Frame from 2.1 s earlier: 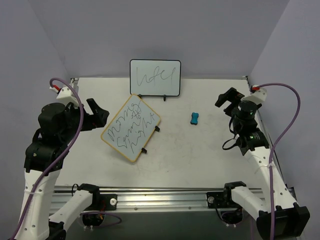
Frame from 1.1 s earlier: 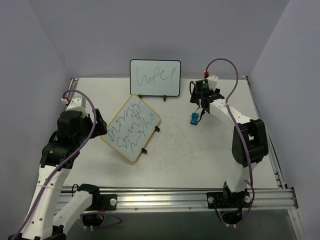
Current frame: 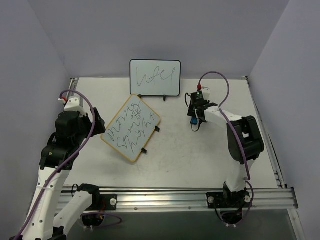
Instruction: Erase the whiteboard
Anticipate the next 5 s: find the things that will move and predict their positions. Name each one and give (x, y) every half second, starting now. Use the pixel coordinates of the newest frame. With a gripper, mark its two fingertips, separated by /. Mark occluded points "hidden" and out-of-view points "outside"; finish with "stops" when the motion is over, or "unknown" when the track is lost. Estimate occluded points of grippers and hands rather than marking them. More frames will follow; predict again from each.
blue eraser: (194, 119) (194, 119) (186, 119) (169, 119) (130, 121) (116, 126) (116, 125) (123, 119) (130, 112) (131, 111) (125, 112)
robot's left gripper: (84, 125)/(103, 121) (85, 125)/(104, 121) (86, 125)/(104, 121) (91, 112)/(102, 105) (104, 121)/(108, 118) (109, 118)/(109, 118) (113, 118)/(113, 118) (114, 117)/(114, 117) stops
robot's right gripper: (192, 112)/(198, 114) (191, 116)/(196, 117) (192, 117)/(195, 117) (165, 116)/(168, 116) (126, 120)/(129, 119) (114, 127)/(117, 126) (115, 125)/(118, 124) (119, 120)/(122, 120) (132, 111)/(135, 111) (130, 111)/(133, 111) (121, 113)/(124, 112)

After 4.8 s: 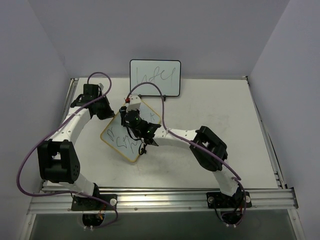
blue eraser: (123, 113) (128, 109) (132, 107) (128, 107) (127, 107) (140, 109) (142, 112) (145, 116) (147, 119) stops
robot's left gripper: (115, 115)/(115, 115) (115, 115)/(115, 115) (116, 115)/(116, 115) (116, 115)/(116, 115) (116, 115)/(116, 115) (117, 115)/(117, 115) (114, 116)/(120, 113) (108, 115)/(117, 109) (117, 121)/(122, 117) (123, 119)/(123, 118) (124, 118)/(124, 118)
robot's right gripper: (121, 114)/(124, 113) (127, 108)/(129, 108) (135, 106)/(138, 106) (128, 107)/(130, 107) (125, 108)/(128, 108) (138, 110)/(140, 110) (141, 112)/(143, 113) (143, 116)/(146, 116) (146, 120)/(149, 120) stops

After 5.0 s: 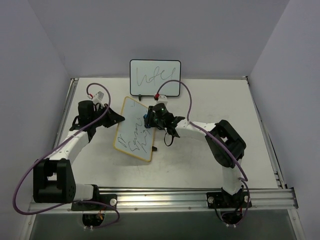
blue eraser: (146, 120) (145, 117) (137, 107) (139, 103) (148, 106) (138, 97) (144, 101) (155, 111) (154, 110) (144, 110) (149, 116)
yellow-framed whiteboard: (135, 129) (137, 126) (138, 125) stops
robot's left gripper: (124, 118)/(124, 118) (126, 114)/(126, 114) (126, 113)/(126, 113) stops
robot's right gripper: (145, 120)/(147, 120) (143, 117)/(146, 116) (133, 104)/(135, 104) (137, 101)/(139, 102) (146, 105)/(148, 105) (135, 96)/(138, 96) (137, 98)/(139, 98) (153, 110)/(155, 111) (150, 109)/(152, 110) (140, 110)/(142, 110) (148, 117)/(150, 117)

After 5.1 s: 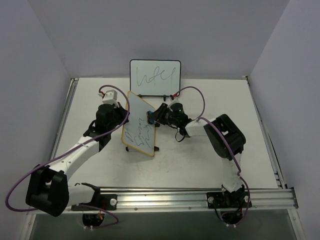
blue eraser: (150, 118) (152, 118) (151, 118) (143, 120) (141, 122) (151, 124) (151, 126) (144, 128) (136, 126) (143, 132) (149, 134)
robot's right gripper: (148, 117)/(150, 117) (150, 117)/(152, 117) (149, 117)/(151, 118) (132, 120)/(134, 120) (139, 121)/(141, 122) (149, 124)/(151, 124) (149, 125)/(151, 126) (141, 127)/(143, 127) (132, 125)/(134, 125) (143, 132)/(145, 133) (146, 133)/(148, 133)

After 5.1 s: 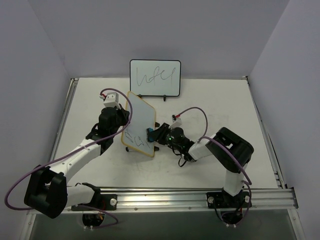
blue eraser: (150, 135) (153, 140) (152, 141) (150, 146) (148, 151) (147, 149) (147, 146) (146, 142) (144, 139) (138, 137) (133, 140)
robot's left gripper: (128, 113)/(128, 113) (129, 113)/(129, 113) (128, 114)/(128, 114) (128, 115)/(128, 115) (127, 116)/(128, 116) (127, 115)/(127, 115) (125, 115)/(125, 115) (123, 115)/(124, 115) (121, 117)/(122, 117) stops
robot's right gripper: (148, 135)/(150, 135) (150, 140)/(152, 140) (149, 141)/(151, 142) (147, 147)/(149, 147) (145, 151)/(147, 152) (146, 150)/(147, 150) (145, 146)/(147, 147) (144, 141)/(146, 141) (143, 140)/(145, 140) (134, 137)/(136, 137) (130, 141)/(133, 141)

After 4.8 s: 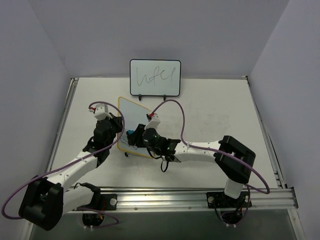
blue eraser: (130, 137) (138, 145) (142, 145) (138, 139) (133, 139) (124, 140) (124, 140) (127, 138) (129, 138) (126, 141) (123, 144)
robot's right gripper: (128, 138)/(130, 138) (139, 148)/(141, 148) (140, 145)/(142, 145) (136, 139)/(138, 140) (129, 139)/(131, 139) (120, 140)/(123, 140) (120, 140)/(123, 140) (125, 138)/(127, 139) (127, 138)/(130, 138) (124, 141)/(127, 141) (121, 147)/(123, 147)

